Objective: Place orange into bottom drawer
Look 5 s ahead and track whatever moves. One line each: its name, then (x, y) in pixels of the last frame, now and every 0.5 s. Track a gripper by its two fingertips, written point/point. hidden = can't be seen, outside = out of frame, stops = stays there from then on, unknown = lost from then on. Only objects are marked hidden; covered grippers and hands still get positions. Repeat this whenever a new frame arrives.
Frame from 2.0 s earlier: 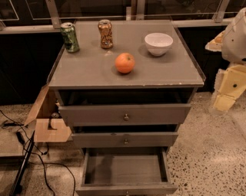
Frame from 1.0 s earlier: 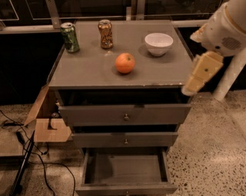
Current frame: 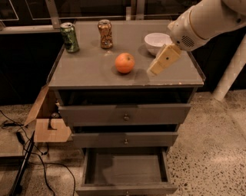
robot gripper: (150, 73)/(169, 26) (146, 80)/(166, 36) (140, 82)/(161, 41) (133, 82)/(154, 44) (126, 82)/(148, 47) (120, 82)/(143, 46) (113, 82)/(136, 48) (112, 78)/(131, 50) (111, 75)/(127, 52) (111, 72)/(124, 54) (111, 70)/(122, 55)

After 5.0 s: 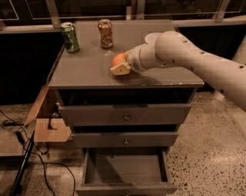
orange fruit: (122, 63) (122, 64) (126, 78) (135, 85) (136, 109) (135, 138) (134, 154) (134, 159) (133, 165) (128, 170) (128, 171)
robot gripper: (111, 70)/(122, 55) (111, 73)/(123, 54) (113, 90)/(128, 66) (122, 96)/(136, 73) (123, 119)/(136, 97) (123, 147)/(135, 127) (123, 162)/(134, 144) (125, 167)/(134, 149) (125, 173)/(131, 156) (122, 178)/(127, 162) (121, 179)/(126, 163)

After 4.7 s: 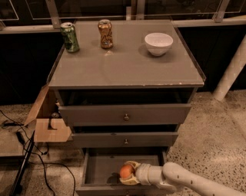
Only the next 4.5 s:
orange fruit: (127, 171) (128, 171) (129, 169) (130, 166) (130, 164) (130, 163) (130, 164) (130, 165) stops
robot gripper: (121, 179)/(125, 163) (122, 179)/(126, 163) (123, 176)/(128, 161) (125, 173)/(129, 158) (125, 170)/(129, 157) (125, 169)/(128, 155) (125, 170)/(129, 156) (125, 171)/(129, 157) (125, 172)/(129, 157) (125, 173)/(128, 158)

